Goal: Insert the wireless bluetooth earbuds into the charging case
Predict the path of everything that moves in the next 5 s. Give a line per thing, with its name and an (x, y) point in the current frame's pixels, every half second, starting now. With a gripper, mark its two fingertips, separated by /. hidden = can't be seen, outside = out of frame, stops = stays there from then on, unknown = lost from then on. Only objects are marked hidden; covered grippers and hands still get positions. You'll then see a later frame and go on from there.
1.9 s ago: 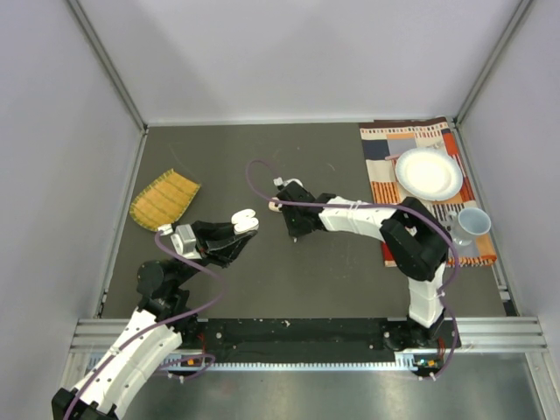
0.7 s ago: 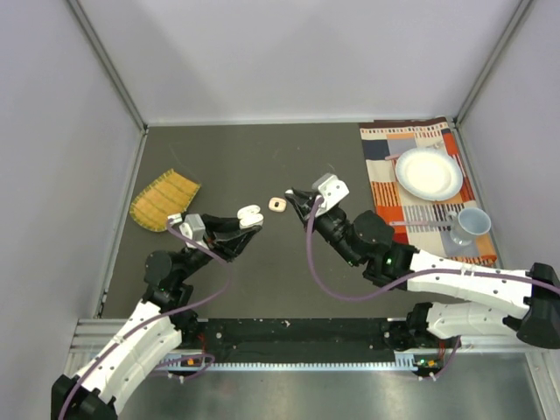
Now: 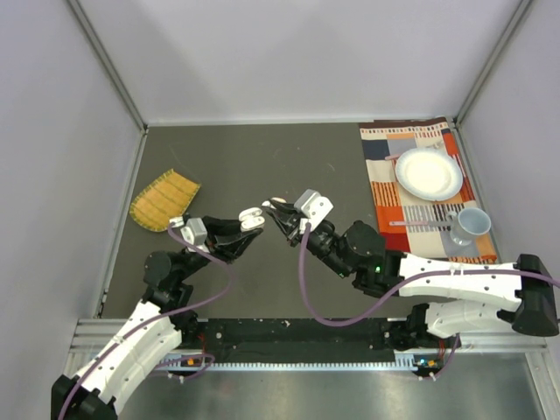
white charging case: (251, 219) (249, 218) (248, 219) (248, 219) (248, 219) (248, 219) (247, 218) (246, 216) (244, 215) (241, 212) (239, 211)
white earbud: (266, 204) (258, 212) (251, 219) (252, 219) (253, 219) (253, 219) (251, 218) (249, 217) (248, 217) (247, 213) (245, 213)
robot's left gripper: (257, 219)/(261, 227) (255, 218)/(259, 227) (255, 218)/(259, 227) (255, 219)/(259, 227) (255, 219)/(259, 227) (255, 218)/(259, 226) (253, 217)/(258, 225) (252, 216)/(257, 223) (250, 214)/(255, 221) (246, 211)/(252, 218) (244, 211)/(249, 217)
robot's right gripper: (266, 202)/(267, 201) (256, 213)/(257, 212) (254, 214)/(254, 213) (255, 212)/(256, 211) (255, 213)/(256, 212) (255, 214)/(255, 213) (254, 213)/(255, 212) (252, 212)/(253, 211) (251, 212)/(252, 211) (241, 223)/(261, 201) (269, 193)/(303, 172)

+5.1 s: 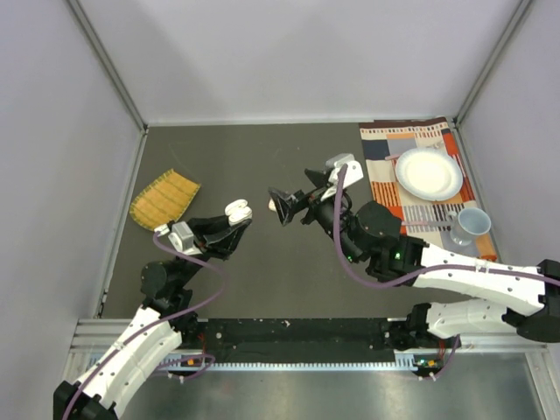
white charging case: (238, 211) (239, 212) (239, 214) (240, 214) (233, 212) (225, 209) (218, 209) (212, 209) (211, 210) (209, 210) (204, 209)
white earbud: (244, 213) (245, 214) (245, 215) (245, 216) (239, 213) (232, 210) (225, 209) (219, 209) (219, 210) (216, 210) (211, 209)
robot's left gripper: (244, 211)/(249, 217) (245, 212)/(250, 219) (246, 214)/(252, 221) (247, 214)/(252, 221) (246, 214)/(252, 222) (230, 209)/(236, 215) (222, 205)/(229, 211) (219, 206)/(226, 212) (218, 207)/(225, 213) (212, 205)/(220, 212) (209, 206)/(218, 213)
robot's right gripper: (271, 187)/(305, 170) (257, 208)/(277, 194) (253, 213)/(270, 200) (251, 211)/(271, 196) (258, 201)/(280, 187) (291, 181)/(314, 187) (249, 213)/(264, 221) (217, 218)/(231, 226) (218, 230)/(231, 236) (215, 235)/(230, 238) (217, 236)/(228, 236)

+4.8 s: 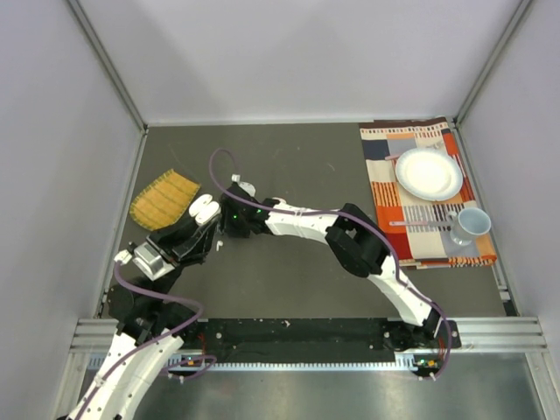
white charging case: (204, 209) (203, 210) (202, 209) (202, 209) (202, 209) (202, 209) (203, 208) (204, 207) (213, 204) (223, 202) (226, 201)
white earbud: (212, 209) (211, 210) (210, 209) (210, 209) (210, 209) (210, 209) (211, 208) (212, 207) (221, 204) (231, 203) (234, 202)
robot's left gripper: (210, 205)/(218, 212) (209, 205)/(218, 212) (209, 205)/(217, 212) (208, 205)/(216, 211) (208, 205)/(216, 211) (208, 204)/(216, 211) (210, 204)/(218, 211) (210, 204)/(218, 210) (218, 201)/(226, 207) (230, 199)/(237, 206) (233, 200)/(239, 206)
robot's right gripper: (216, 234)/(229, 235) (216, 238)/(227, 238) (214, 241)/(225, 240) (216, 241)/(225, 240) (217, 242)/(224, 241) (219, 242)/(223, 241) (224, 243)/(227, 242) (259, 245)/(262, 244) (307, 248)/(310, 247) (302, 249)/(305, 246) (298, 256)/(304, 251)

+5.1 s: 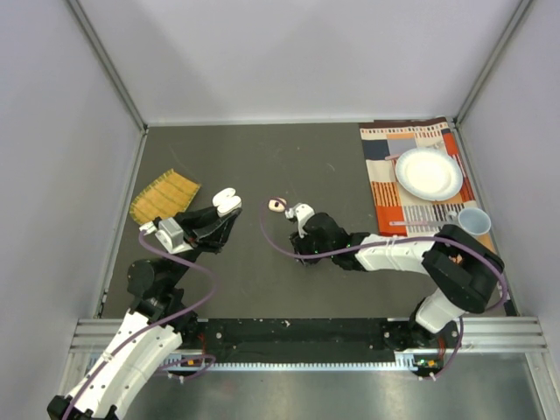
robot's right gripper: (296, 254)/(303, 248) (295, 237)/(308, 237) (298, 235)/(310, 239) (295, 246)/(305, 250) (296, 251)/(304, 254) stops

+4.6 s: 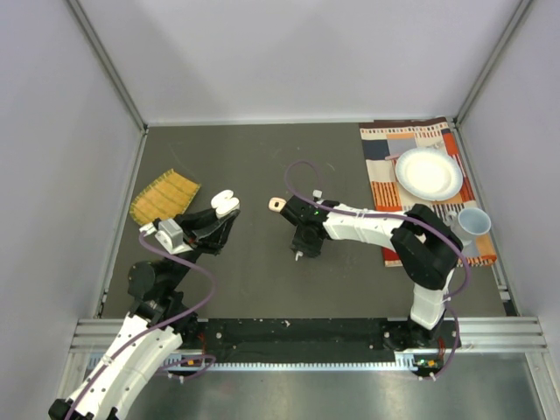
white charging case: (225, 204) (224, 204) (224, 204) (224, 204) (226, 204) (227, 204) (227, 203) (229, 202) (230, 201) (235, 202) (242, 206)
white earbud: (233, 205) (232, 205) (232, 205) (232, 205) (233, 205) (235, 205) (235, 204) (236, 204) (238, 203) (242, 204) (249, 208)
white earbud: (299, 255) (299, 255) (299, 255) (299, 255) (299, 255) (299, 255) (300, 251) (303, 239) (305, 227) (306, 202) (298, 191)
robot's left gripper: (230, 202)/(237, 208) (230, 202)/(237, 208) (230, 203)/(237, 209) (230, 203)/(237, 209) (231, 203)/(238, 209) (232, 202)/(238, 208) (232, 202)/(238, 208) (232, 202)/(239, 208) (235, 202)/(241, 208) (240, 201)/(246, 207) (248, 206)/(253, 213)
robot's right gripper: (297, 250)/(305, 253) (297, 252)/(304, 254) (299, 252)/(303, 254) (298, 251)/(304, 253) (298, 250)/(304, 252) (299, 250)/(304, 252) (300, 251)/(303, 251) (302, 248)/(305, 248) (308, 222)/(311, 223) (315, 189)/(317, 190) (300, 186)/(302, 185)

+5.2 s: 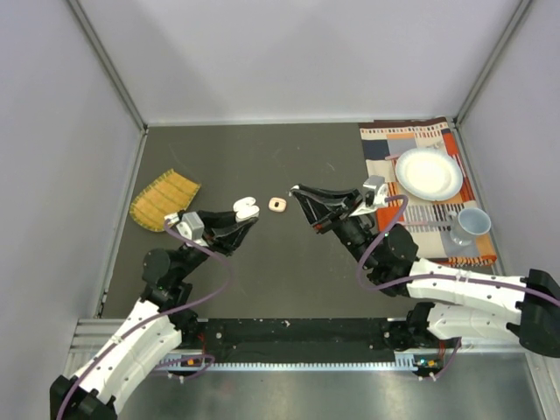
white charging case: (246, 208) (253, 213) (254, 215) (254, 216) (254, 217) (254, 217) (253, 216) (251, 215) stops
white earbud: (292, 191) (271, 207) (261, 216) (255, 220) (251, 222) (250, 222) (249, 221) (246, 220) stops
robot's left gripper: (251, 209)/(257, 216) (258, 213)/(263, 221) (261, 215)/(266, 223) (261, 216)/(266, 224) (261, 216)/(266, 225) (261, 217)/(266, 225) (260, 216)/(265, 224) (258, 214)/(263, 222) (255, 214)/(261, 222) stops
robot's right gripper: (296, 187)/(298, 185) (272, 206)/(274, 203) (261, 213)/(262, 210) (256, 215)/(257, 212) (254, 215)/(256, 212) (253, 214)/(255, 212) (251, 215)/(253, 212) (249, 214)/(251, 212) (248, 215)/(250, 212) (245, 221)/(252, 213) (248, 218)/(260, 205)

